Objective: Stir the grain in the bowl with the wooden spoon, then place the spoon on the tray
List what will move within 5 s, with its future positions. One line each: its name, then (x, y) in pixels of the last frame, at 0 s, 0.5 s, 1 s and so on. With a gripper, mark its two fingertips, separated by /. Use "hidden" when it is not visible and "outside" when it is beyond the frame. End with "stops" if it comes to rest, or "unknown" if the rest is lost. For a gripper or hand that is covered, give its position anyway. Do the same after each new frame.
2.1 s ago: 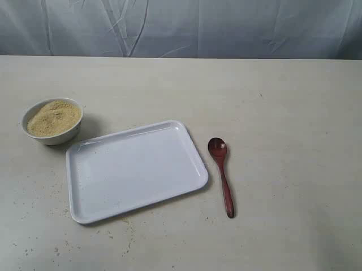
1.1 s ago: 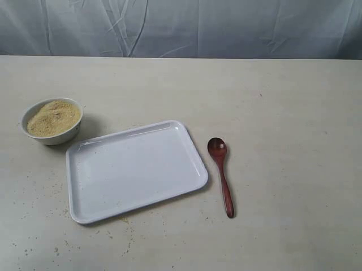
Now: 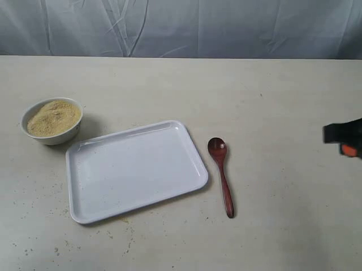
dark red wooden spoon: (222, 173) (223, 173) (223, 173) (194, 151) (121, 98) (86, 102) (78, 106) (75, 112) (72, 115) (71, 118) (71, 118)
robot's right gripper: (345, 140)/(345, 140) (226, 169)/(230, 168) (212, 177)/(231, 174) (232, 169)/(240, 167) (134, 103)/(140, 98) (91, 113)/(93, 107) (85, 108)/(85, 101) (87, 114)/(88, 107) (85, 119)/(86, 105) (79, 93)/(91, 81) (89, 114)/(104, 121)

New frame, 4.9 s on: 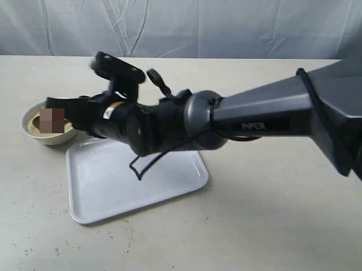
dark red wooden spoon: (71, 118) (71, 118) (71, 118) (71, 116) (75, 104) (67, 50) (74, 91) (51, 85) (49, 82) (56, 77) (38, 90)
robot's right gripper: (74, 112)/(91, 116) (90, 118)/(100, 137) (84, 102)/(95, 122) (96, 96)/(103, 109) (102, 86)/(104, 88) (64, 19)/(69, 20) (67, 69)/(72, 69) (38, 59)/(43, 58) (29, 78)/(34, 77) (36, 42)/(41, 41) (26, 61)/(31, 59)

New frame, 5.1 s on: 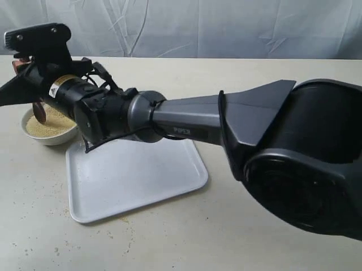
dark red wooden spoon: (33, 94) (51, 85) (49, 91) (52, 98) (75, 105) (112, 114) (148, 124) (151, 156) (142, 174) (143, 177) (143, 178)
robot's right gripper: (18, 65)/(23, 64) (34, 58)/(39, 57) (48, 79)/(53, 78) (25, 82)/(30, 80) (36, 45)/(41, 44) (108, 70)/(112, 72) (165, 86)/(169, 88) (170, 131)/(172, 135) (165, 145)/(170, 152) (167, 138)/(186, 163) (229, 147)/(229, 147)

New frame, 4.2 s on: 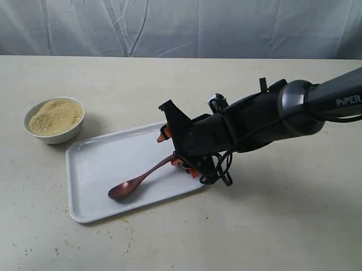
robot's right gripper: (160, 139)/(174, 160) (176, 139)/(187, 143) (269, 108)/(270, 108) outside outside outside outside outside outside stops

